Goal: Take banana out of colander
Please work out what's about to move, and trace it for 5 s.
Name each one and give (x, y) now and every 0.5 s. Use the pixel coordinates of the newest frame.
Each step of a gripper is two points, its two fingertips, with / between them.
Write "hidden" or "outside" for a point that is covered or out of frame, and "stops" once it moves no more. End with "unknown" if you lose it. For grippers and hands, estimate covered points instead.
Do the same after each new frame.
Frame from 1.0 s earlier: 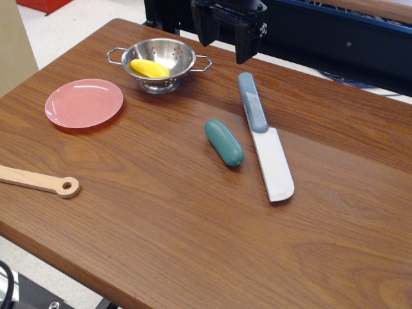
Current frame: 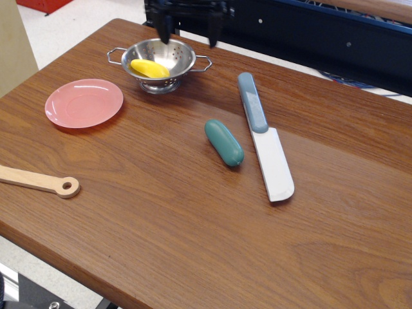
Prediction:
yellow toy banana: (150, 69) (150, 69) (150, 69) (150, 69) (150, 69) (154, 69) (166, 67) (176, 62) (187, 44) (134, 100) (129, 147)
black robot gripper: (165, 43)/(212, 46) (148, 41)/(192, 36) (144, 57)/(184, 47) (135, 71)/(172, 58) (142, 73)/(179, 62) (148, 76)/(180, 67) (161, 77)/(180, 69) (170, 72)/(190, 64) (177, 53)/(202, 46) (124, 105)/(153, 101) (122, 151)/(149, 150)

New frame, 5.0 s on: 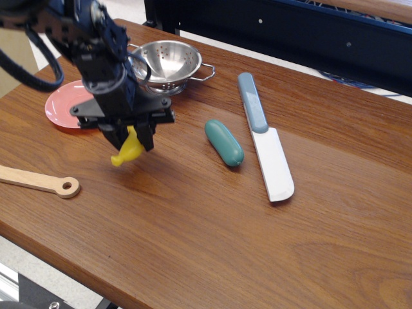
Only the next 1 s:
yellow toy banana: (129, 147) (138, 155) (140, 156)
black robot gripper: (122, 151)/(149, 150) (130, 159)/(163, 159) (126, 147)/(176, 142)

